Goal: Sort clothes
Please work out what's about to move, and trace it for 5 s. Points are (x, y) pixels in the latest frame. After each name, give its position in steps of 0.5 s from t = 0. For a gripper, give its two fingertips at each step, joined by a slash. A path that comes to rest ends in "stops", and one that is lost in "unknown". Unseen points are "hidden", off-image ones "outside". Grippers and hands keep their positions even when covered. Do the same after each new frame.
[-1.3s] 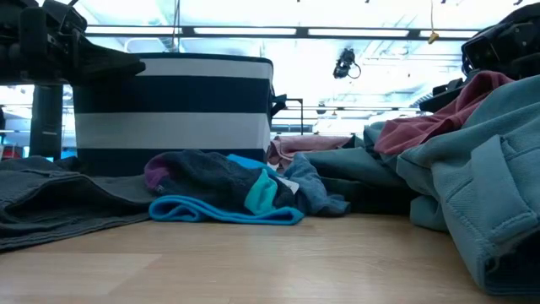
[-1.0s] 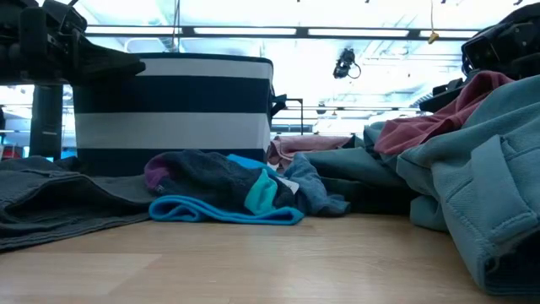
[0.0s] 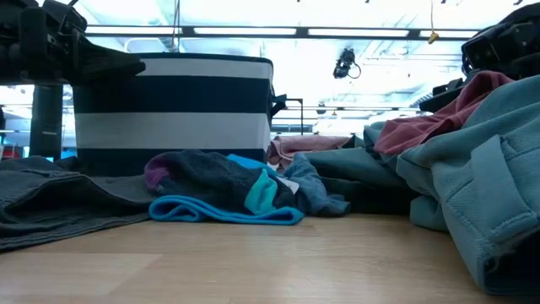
robot's right gripper: (419, 110)/(418, 110) (419, 110)/(418, 110) (414, 113)/(414, 113) (405, 106)/(405, 106) (430, 56)/(430, 56) (456, 31)/(456, 31) (468, 32)/(468, 32) (472, 39)/(471, 41) (450, 56)/(443, 69) (440, 97)/(429, 103) (440, 130)/(425, 132)

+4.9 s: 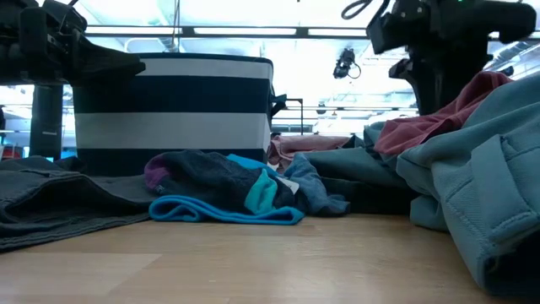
maroon garment: (445, 118) (445, 118) (436, 106) (423, 91) (411, 76) (375, 59) (314, 33) (276, 26) (256, 21) (263, 41) (245, 61)
robot's left gripper: (144, 66)/(139, 60) (144, 66)/(139, 60) (144, 66)/(139, 61) (144, 66)/(139, 60) (144, 66)/(139, 60) (145, 67)/(140, 62) (144, 56)/(138, 51) (141, 40)/(136, 33) (141, 38)/(135, 30) (144, 45)/(142, 38) (144, 46)/(141, 38)
robot's right gripper: (440, 124)/(426, 126) (440, 159)/(432, 158) (444, 126)/(444, 126) (424, 68)/(424, 68) outside outside outside outside outside outside (225, 38)/(226, 39)

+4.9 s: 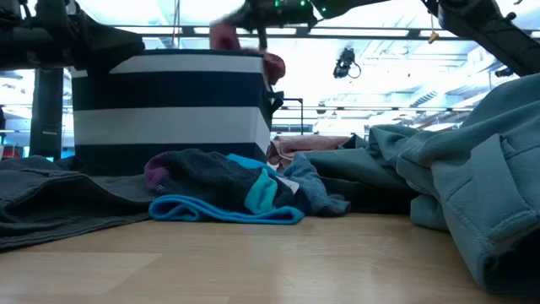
robot's left gripper: (144, 45)/(142, 38) (145, 53)/(141, 44) (126, 25)/(122, 17) outside outside outside outside outside outside outside outside
robot's right gripper: (223, 24)/(223, 25) (228, 47)/(232, 56) (269, 26)/(273, 36) (325, 45)/(329, 53) (358, 43)/(361, 52) (406, 40)/(410, 52) (438, 57)/(441, 63) (414, 113)/(419, 116) (405, 146)/(410, 148) (412, 161)/(412, 161) (444, 68)/(444, 68)

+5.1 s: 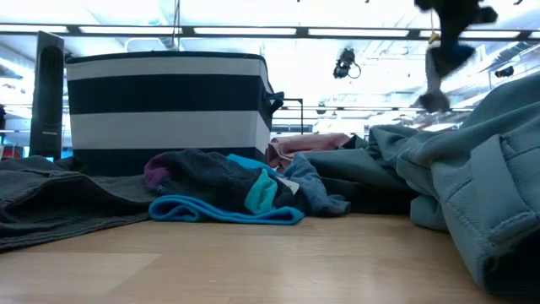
grey and teal sock: (440, 77) (355, 32) (277, 9) (231, 21) hidden hidden hidden hidden hidden hidden hidden
robot's left gripper: outside outside outside outside outside outside outside outside outside (205, 39)/(200, 22) (194, 110)/(184, 100)
robot's right gripper: (441, 48)/(441, 48) outside outside (234, 13)/(236, 16) (231, 14)/(239, 28) outside/(305, 1) outside/(361, 8) outside stops

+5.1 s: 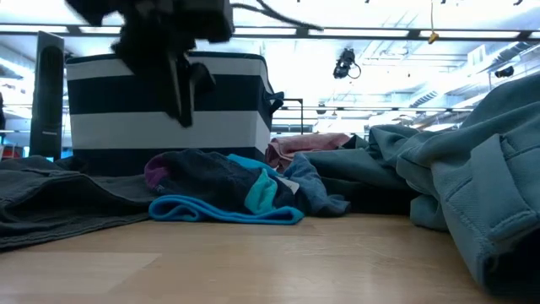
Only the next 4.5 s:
dark sock with purple and turquoise patches: (221, 182) (221, 183) (219, 187) (231, 155) (262, 61) (267, 3) (227, 16) (213, 31) hidden hidden
robot's left gripper: (190, 129)/(179, 121) (199, 165)/(187, 164) (197, 192)/(186, 193) (217, 135)/(217, 134) (245, 45)/(245, 45) outside (214, 6)/(214, 6) (197, 28)/(200, 27) (205, 23)/(211, 18) outside

